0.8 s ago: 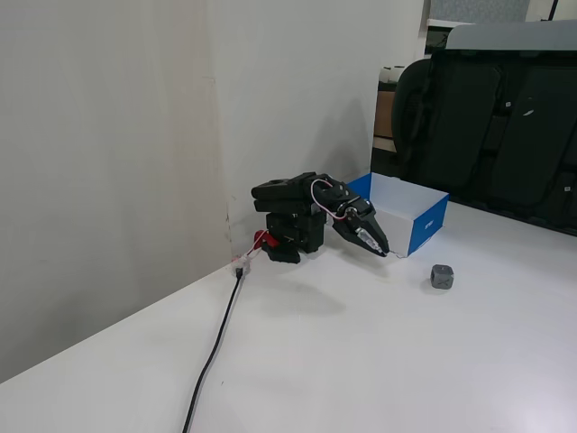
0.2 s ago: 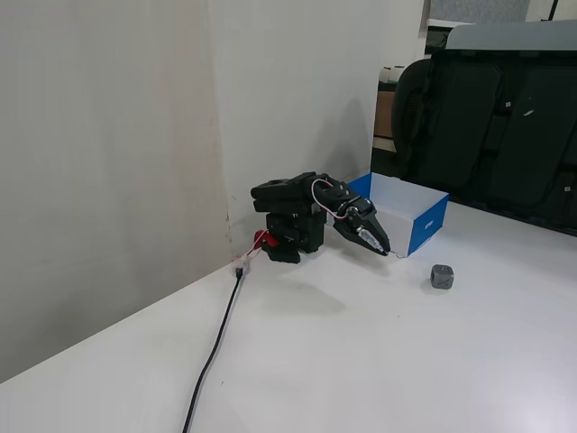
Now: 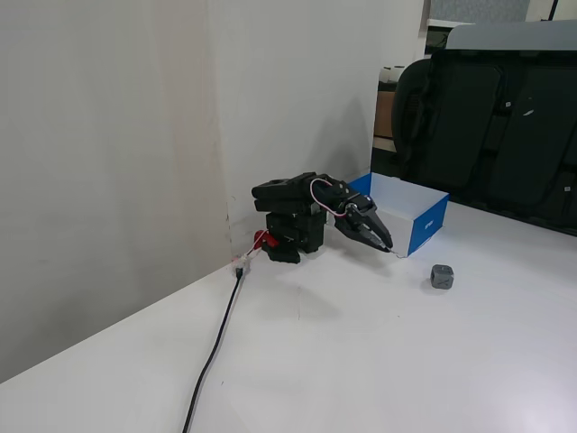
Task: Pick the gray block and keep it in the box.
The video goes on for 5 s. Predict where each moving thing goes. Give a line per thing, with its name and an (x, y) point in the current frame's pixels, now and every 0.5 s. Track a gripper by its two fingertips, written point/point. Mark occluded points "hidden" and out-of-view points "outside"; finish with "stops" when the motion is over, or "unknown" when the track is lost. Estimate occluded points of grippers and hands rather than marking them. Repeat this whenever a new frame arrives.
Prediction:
gray block: (442, 277) (442, 277) (442, 277) (442, 277) (442, 277) (440, 265) (435, 235) (431, 205) (404, 175) hidden (398, 224)
black robot gripper: (389, 252)/(392, 247) (389, 231)/(391, 226) (402, 226)/(407, 221) (411, 244)/(427, 241) (419, 263)/(448, 261) (424, 264)/(458, 261) (424, 238)/(451, 232) (423, 213)/(445, 202) (400, 184)/(412, 172) (400, 181)/(417, 176) (414, 198)/(421, 194)

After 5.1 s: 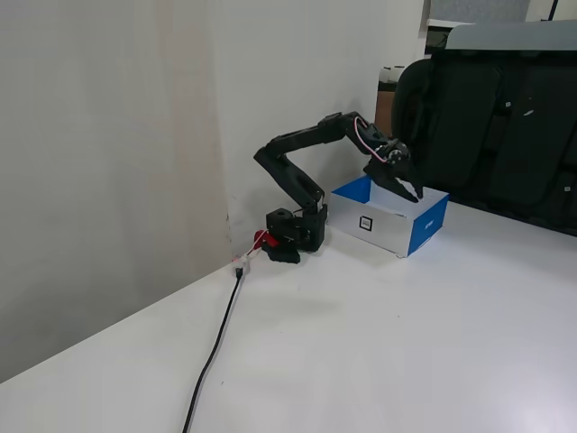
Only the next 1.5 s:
black robot gripper: (417, 202)/(421, 198) (398, 226)/(402, 221) (385, 235)/(389, 231) (383, 256)/(387, 252)

